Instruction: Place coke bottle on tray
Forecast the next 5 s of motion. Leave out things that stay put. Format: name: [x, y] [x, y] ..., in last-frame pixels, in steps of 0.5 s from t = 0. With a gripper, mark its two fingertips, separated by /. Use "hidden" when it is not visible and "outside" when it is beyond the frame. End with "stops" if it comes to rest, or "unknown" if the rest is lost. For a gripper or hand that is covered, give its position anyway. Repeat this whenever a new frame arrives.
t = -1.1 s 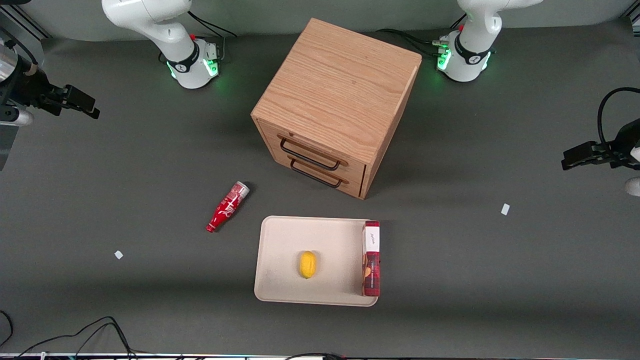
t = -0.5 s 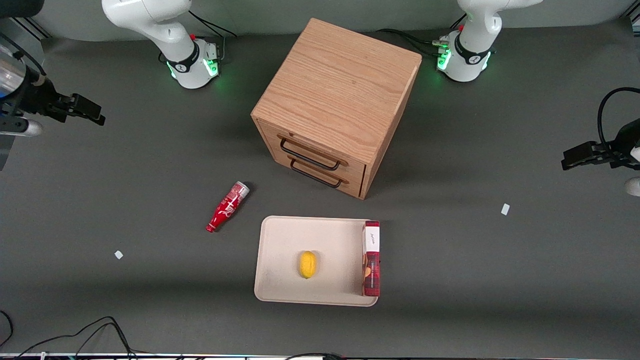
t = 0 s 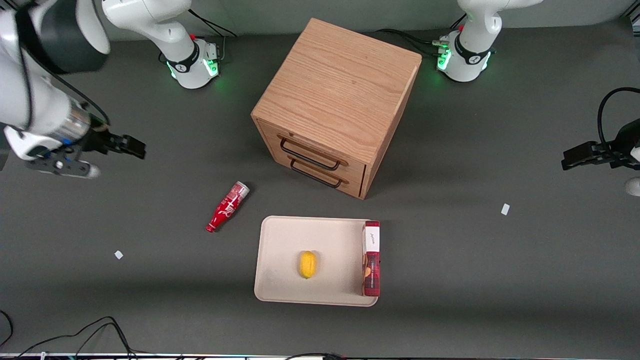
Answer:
red coke bottle: [228, 206] [228, 206] [228, 206] [228, 206] [228, 206] [226, 205] [223, 206] [208, 212] [192, 219] [208, 235] [255, 259]
gripper: [109, 151]/[143, 156] [167, 182]/[196, 192] [201, 195]/[225, 209] [210, 199]/[232, 212] [213, 200]/[234, 213] [219, 204]/[231, 211] [219, 204]/[231, 212] [209, 207]/[223, 214] [175, 215]/[193, 220] [197, 236]/[218, 237] [251, 261]/[269, 260]

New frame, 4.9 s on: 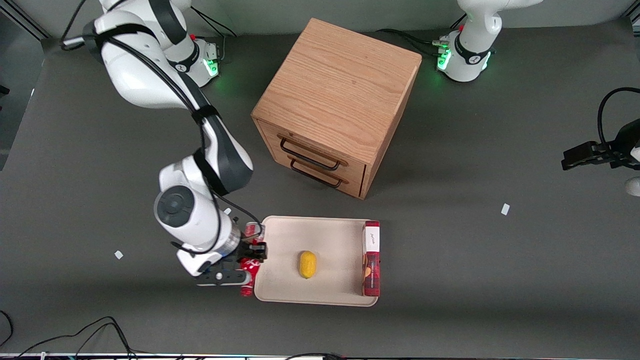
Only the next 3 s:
red coke bottle: [251, 258] [268, 262] stops
gripper: [242, 260]/[260, 259] [262, 264]/[278, 263] [265, 263]/[281, 262] [260, 262]/[285, 261] [248, 268]/[276, 266] [169, 245]/[201, 242] [105, 172]/[137, 171]

